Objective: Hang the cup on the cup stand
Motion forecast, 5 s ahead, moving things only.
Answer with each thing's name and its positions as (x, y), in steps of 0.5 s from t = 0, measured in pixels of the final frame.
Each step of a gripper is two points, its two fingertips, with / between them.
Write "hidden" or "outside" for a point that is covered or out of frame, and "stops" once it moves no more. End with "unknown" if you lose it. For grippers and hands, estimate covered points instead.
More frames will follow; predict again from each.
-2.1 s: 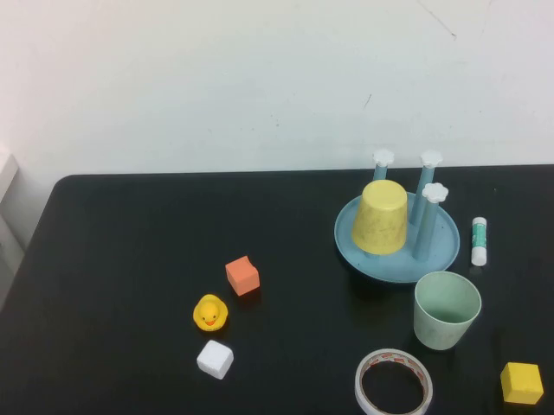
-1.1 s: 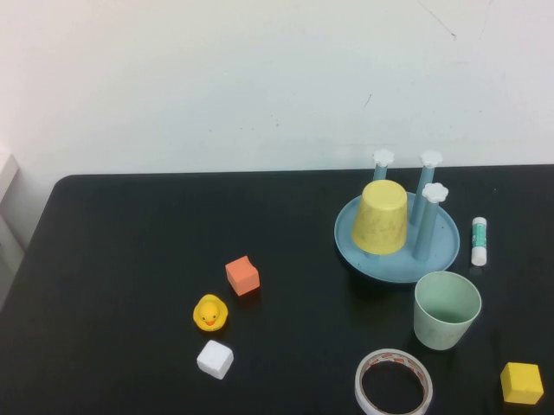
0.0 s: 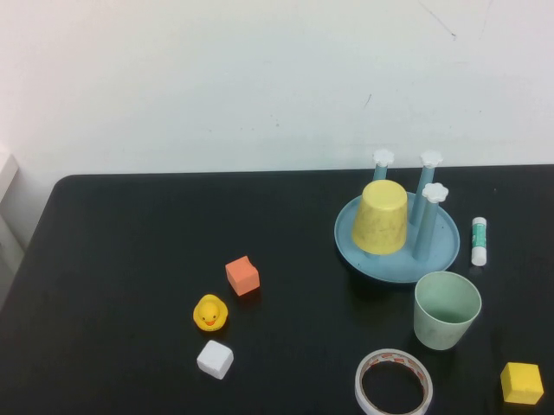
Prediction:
pale green cup: (447, 310) (447, 310) (447, 310) (447, 310) (447, 310) (446, 309) (440, 304) (244, 227) (169, 274) (93, 321) (28, 346)
robot's left gripper: outside outside outside outside outside outside (36, 356)/(50, 334) (64, 338)/(18, 282) (54, 333)/outside (35, 322)/outside (12, 312)/outside
robot's right gripper: outside outside outside outside (472, 282)/(489, 265) (459, 315)/(477, 293) (443, 288)/(444, 287) (259, 189)/(261, 186) (75, 261)/(77, 257) (52, 296)/(53, 293) (34, 360)/(66, 295)

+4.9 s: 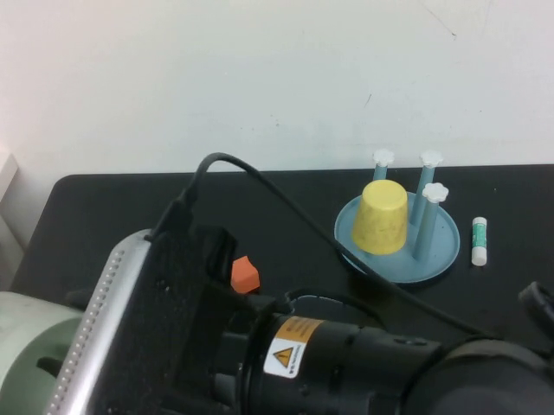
pale green cup: (33, 359) (9, 296) (88, 159) (235, 55) (351, 59) (390, 97) (386, 131) (381, 142) (377, 163) (374, 172) (374, 172)
robot's left gripper: (28, 318)/outside outside (58, 56)/(121, 93) outside outside/(437, 13) (404, 43)/(441, 65) (396, 84)/(429, 104) (388, 94)/(421, 114) (398, 32)/(429, 53) outside outside
robot's right gripper: (38, 356)/(66, 299) (194, 241)/(231, 190) (337, 319)/(337, 318) outside outside outside outside outside outside (550, 356)/(550, 356) (545, 370)/(545, 370)

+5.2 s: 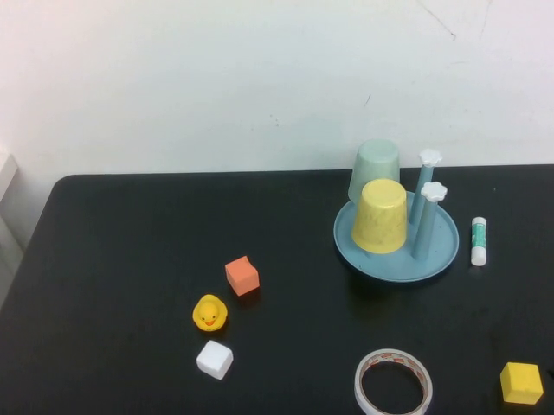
robot's left gripper: outside outside (1, 327)/(1, 327) (4, 362)/(4, 363) outside outside outside outside outside stops
robot's right gripper: (546, 370)/(546, 370) outside outside outside outside outside outside outside outside outside outside

